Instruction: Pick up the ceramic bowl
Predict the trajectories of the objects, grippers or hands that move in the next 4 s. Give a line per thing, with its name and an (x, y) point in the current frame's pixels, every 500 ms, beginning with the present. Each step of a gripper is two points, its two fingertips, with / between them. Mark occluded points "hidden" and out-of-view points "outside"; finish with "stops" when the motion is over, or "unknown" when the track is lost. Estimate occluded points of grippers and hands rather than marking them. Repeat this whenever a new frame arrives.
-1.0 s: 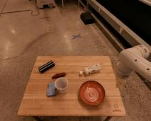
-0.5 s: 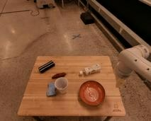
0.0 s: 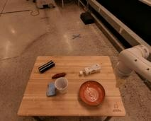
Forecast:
red ceramic bowl: (92, 93) (92, 93) (92, 93) (92, 93) (92, 93) (92, 93) (92, 92) (91, 89) (91, 87)
robot's right gripper: (116, 85)/(112, 71) (116, 85)/(112, 71) (112, 89)/(108, 75) (108, 93)/(104, 79) (106, 96)/(100, 83) (104, 96)/(97, 84) (104, 97)/(97, 84) (102, 95)/(97, 87) (100, 92)/(98, 88)

